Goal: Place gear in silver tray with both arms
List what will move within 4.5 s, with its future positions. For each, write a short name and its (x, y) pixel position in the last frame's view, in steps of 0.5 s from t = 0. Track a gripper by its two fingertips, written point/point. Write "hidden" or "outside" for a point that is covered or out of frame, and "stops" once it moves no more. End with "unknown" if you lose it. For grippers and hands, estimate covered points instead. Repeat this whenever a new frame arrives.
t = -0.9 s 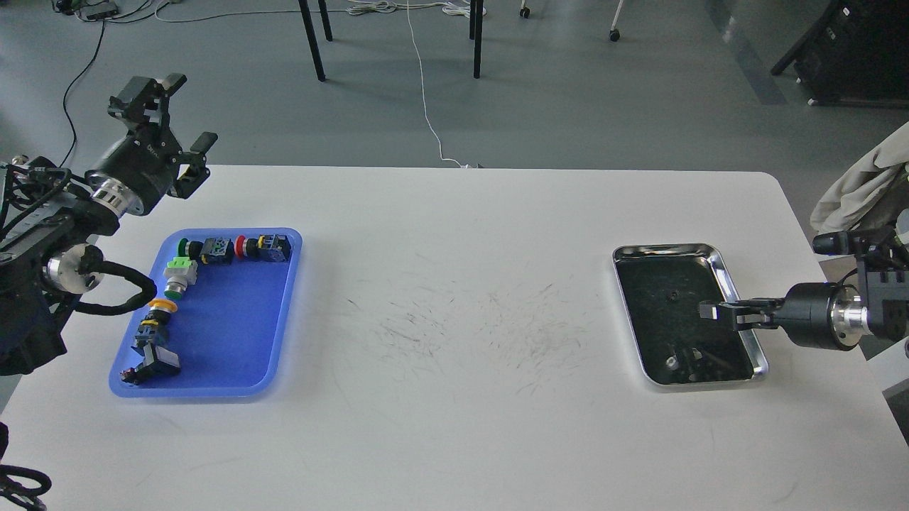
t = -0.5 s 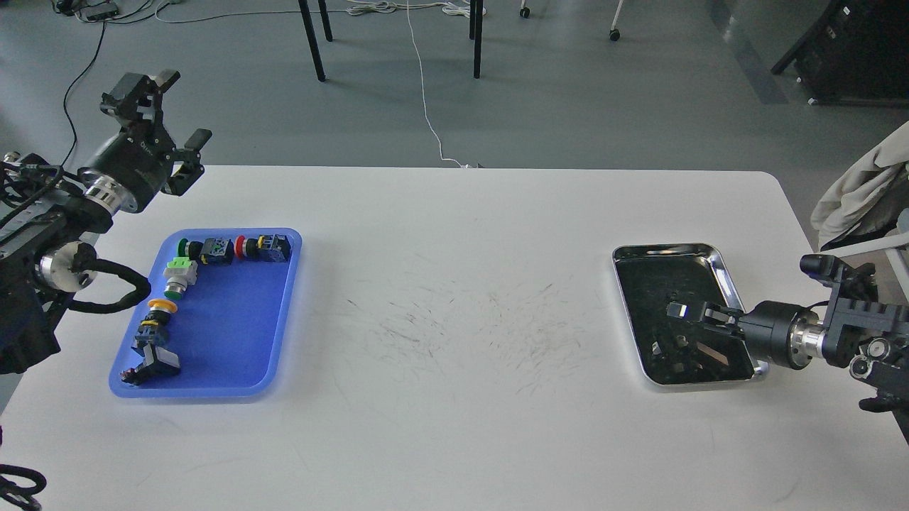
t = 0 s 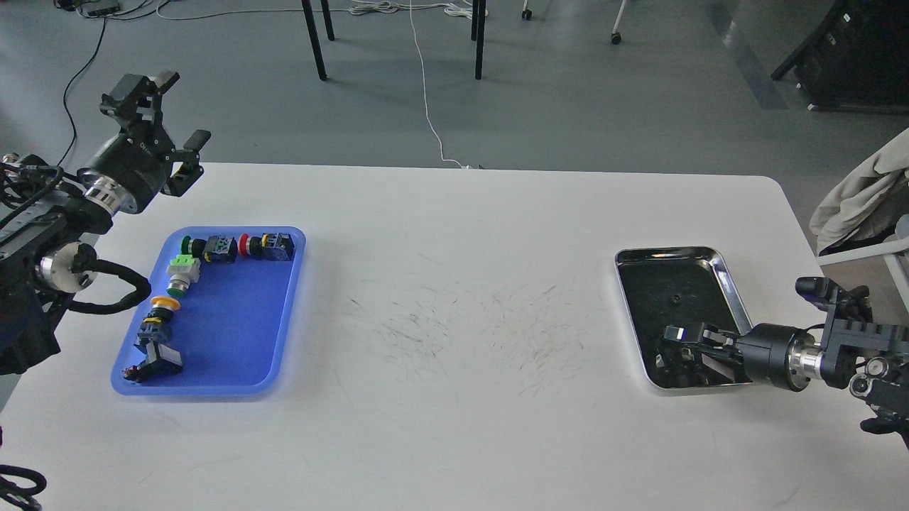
robot's left gripper: (168, 78)/(201, 132) (167, 78)/(200, 131) (170, 79)/(202, 132) (173, 79)/(205, 133) (171, 82)/(203, 135) (165, 78)/(204, 130) (185, 78)/(225, 130) (179, 70)/(221, 123) (241, 51)/(276, 107) (237, 73)/(278, 125)
robot's right gripper: (669, 346)/(670, 347) (678, 324)/(679, 325) (675, 326)/(697, 338) (682, 271)/(709, 294) (705, 162)/(716, 198) (728, 90)/(718, 138) (732, 60)/(704, 113) (737, 56)/(701, 112) (670, 75)/(630, 129) (672, 69)/(627, 121)

